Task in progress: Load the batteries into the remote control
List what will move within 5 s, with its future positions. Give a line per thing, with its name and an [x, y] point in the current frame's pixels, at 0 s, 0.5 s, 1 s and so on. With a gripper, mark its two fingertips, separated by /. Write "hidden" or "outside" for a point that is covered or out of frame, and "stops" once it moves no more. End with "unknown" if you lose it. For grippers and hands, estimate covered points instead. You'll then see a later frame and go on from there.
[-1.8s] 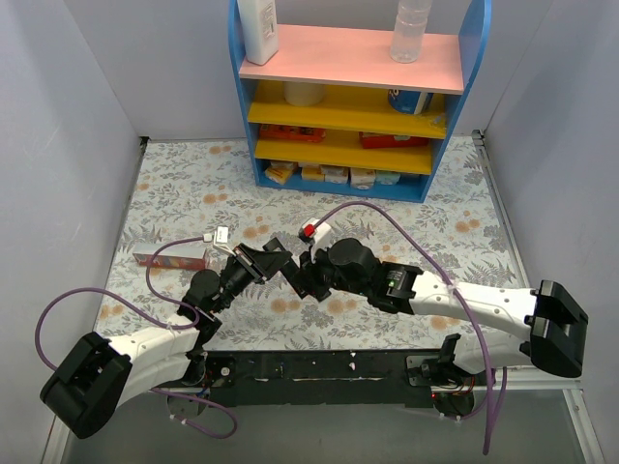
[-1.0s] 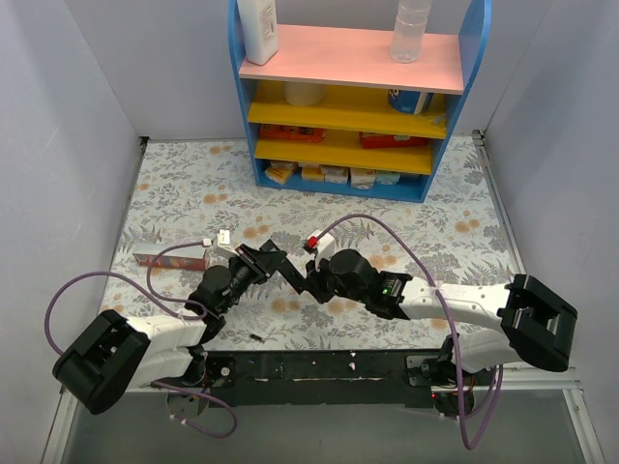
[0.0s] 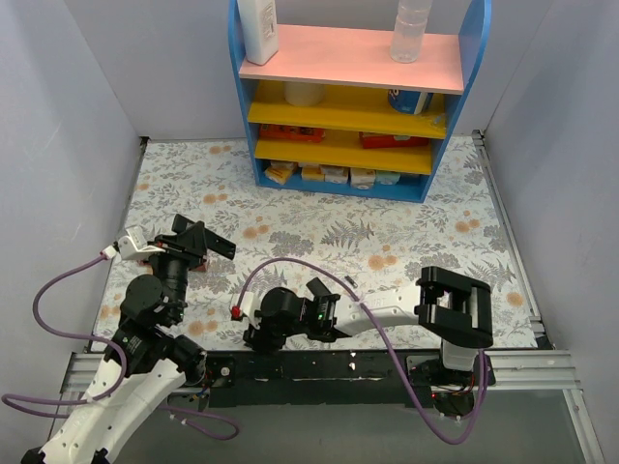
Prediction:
black remote control: [204, 237] [192, 245] [194, 245] [197, 245] [201, 245] stops
robot's left gripper: [195, 223]/[199, 220] [183, 230]/[187, 228] [184, 231]/[189, 229] [189, 230]/[194, 228] [193, 230]/[198, 228] stops
robot's right gripper: [253, 347]/[257, 329] [249, 347]/[252, 335] [253, 337]/[253, 336] [301, 318]/[301, 317] [343, 288]/[344, 288] [340, 294]/[347, 291] [341, 298]/[351, 293] [339, 305]/[348, 300] [326, 305]/[335, 300] [321, 300]/[329, 292] [331, 299]/[334, 283]

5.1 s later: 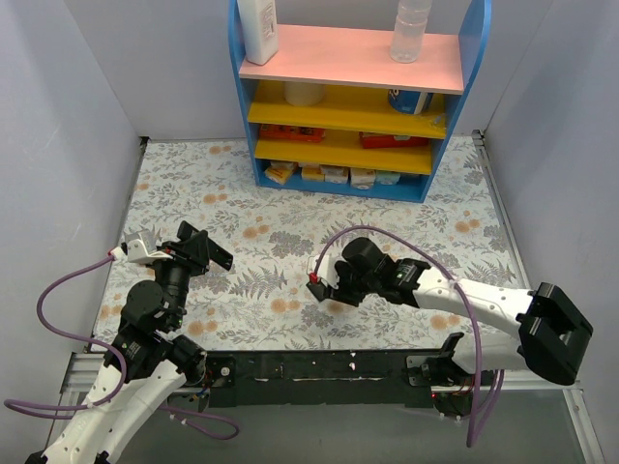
black remote control: [205, 246] [206, 246] [208, 246] [208, 246] [209, 246] [217, 246] [267, 266] [285, 270] stops
robot's left gripper: [198, 230]/[203, 229] [200, 231]/[205, 230] [202, 232]/[207, 230] [203, 232]/[208, 231] [204, 232]/[208, 231] [214, 230]/[218, 229] [268, 251]/[271, 251] [287, 254]/[289, 255] stops
robot's right gripper: [334, 297]/[336, 282] [345, 305]/[345, 290] [342, 302]/[342, 288] [340, 301]/[340, 291] [336, 296]/[336, 291] [340, 295]/[340, 295] [331, 270]/[331, 270] [306, 274]/[306, 274] [295, 276]/[295, 276] [293, 280]/[293, 280] [291, 279]/[291, 279]

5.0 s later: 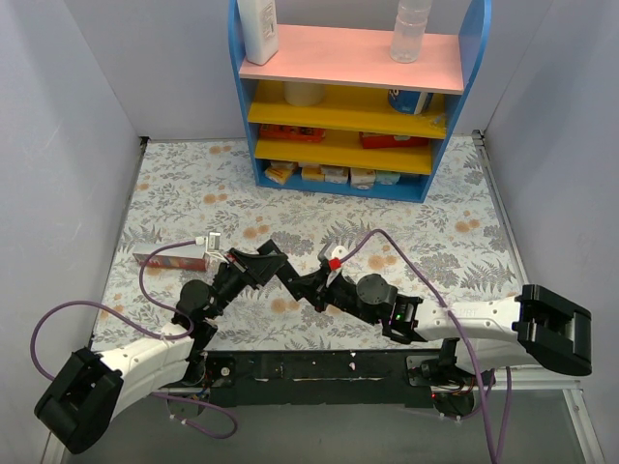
robot's right gripper: [291, 279]/[291, 279] [288, 279]/[288, 279] [289, 279]/[289, 279] [290, 280]/[290, 280] [293, 280]/[293, 280] [294, 280]/[294, 280] [295, 276]/[295, 275] [294, 273]/[295, 272] [293, 273]/[296, 270] [292, 273]/[298, 268] [290, 274]/[298, 265]

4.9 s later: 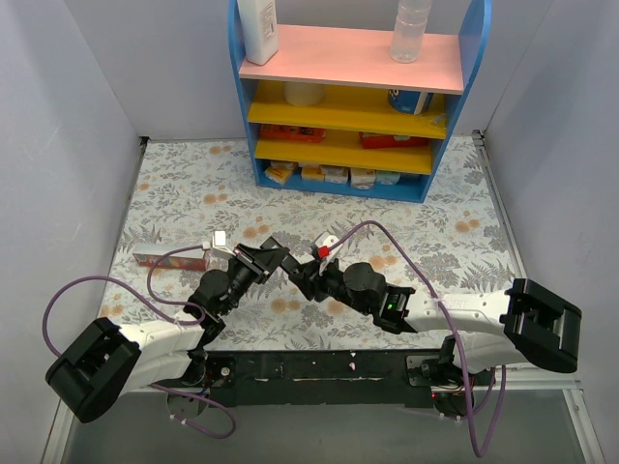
black remote control: [287, 264] [289, 262] [289, 262] [294, 269] [295, 269] [295, 269] [296, 269] stops
robot's left gripper: [287, 250]/[288, 248] [289, 248]/[290, 247] [290, 249]/[291, 247] [295, 253]/[296, 252] [296, 253]/[298, 252] [297, 254]/[298, 253] stops
robot's right gripper: [290, 274]/[298, 265] [292, 273]/[301, 264] [292, 274]/[301, 264] [292, 268]/[301, 258] [298, 266]/[306, 257] [307, 264]/[314, 259] [305, 271]/[309, 268] [304, 273]/[306, 272] [302, 277]/[302, 277] [299, 278]/[299, 278] [298, 283]/[298, 283]

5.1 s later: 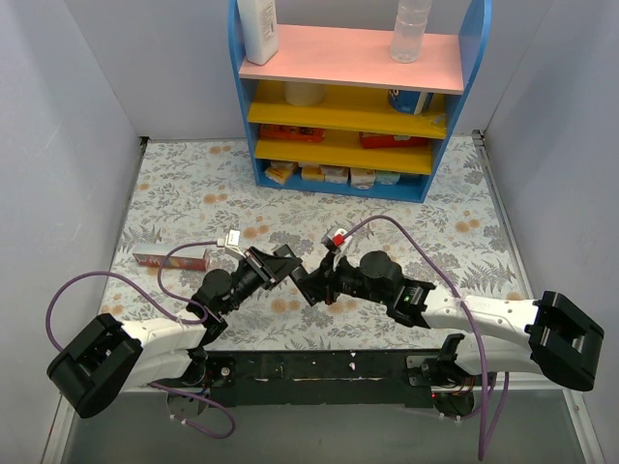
black remote control: [296, 275] [293, 271] [292, 272] [290, 273] [281, 274] [282, 275] [283, 277] [285, 275] [287, 271] [290, 270] [293, 270]
small dark battery: hidden hidden hidden hidden [291, 287] [293, 290] [294, 292] [296, 289] [299, 286] [302, 284] [305, 285]
small dark battery: hidden hidden hidden hidden hidden [350, 281] [350, 281] [348, 280] [344, 278] [332, 281] [318, 284]
robot's left gripper: [299, 258]/[300, 257] [295, 255]/[296, 254] [294, 257]/[296, 256] [295, 259]/[296, 260] [280, 257]/[282, 256] [281, 261]/[283, 260] [282, 263]/[285, 262] [283, 263]/[286, 262] [285, 259]/[288, 258] [289, 252]/[291, 252] [293, 253]/[294, 253]
robot's right gripper: [298, 283]/[298, 283] [302, 285]/[302, 285] [298, 284]/[298, 284] [296, 286]/[296, 286] [320, 286]/[328, 277] [357, 286]/[366, 280] [354, 287]/[361, 282] [353, 287]/[359, 283] [356, 285]/[356, 285] [333, 286]/[333, 286] [322, 292]/[322, 292]

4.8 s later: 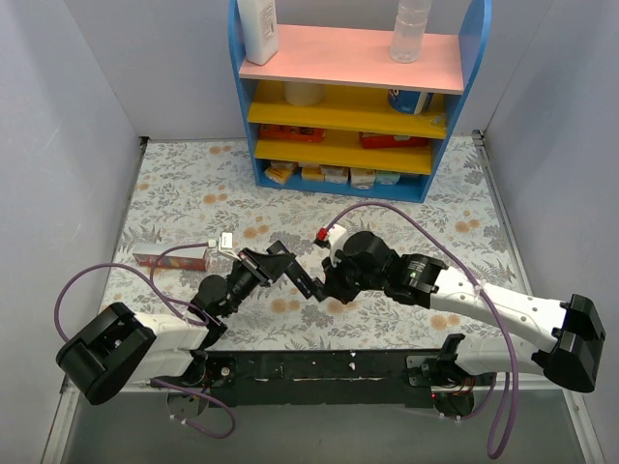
small dark battery: [318, 284] hidden hidden hidden hidden hidden hidden hidden [305, 287] [303, 288] hidden
robot's right gripper: [324, 289]/[324, 289] [319, 291]/[319, 291] [318, 295]/[318, 295] [315, 294]/[315, 294] [314, 293]/[314, 293] [311, 292]/[313, 290] [308, 292]/[314, 287] [306, 289]/[317, 280] [311, 283]/[320, 271] [321, 304]/[322, 292] [315, 305]/[315, 294]

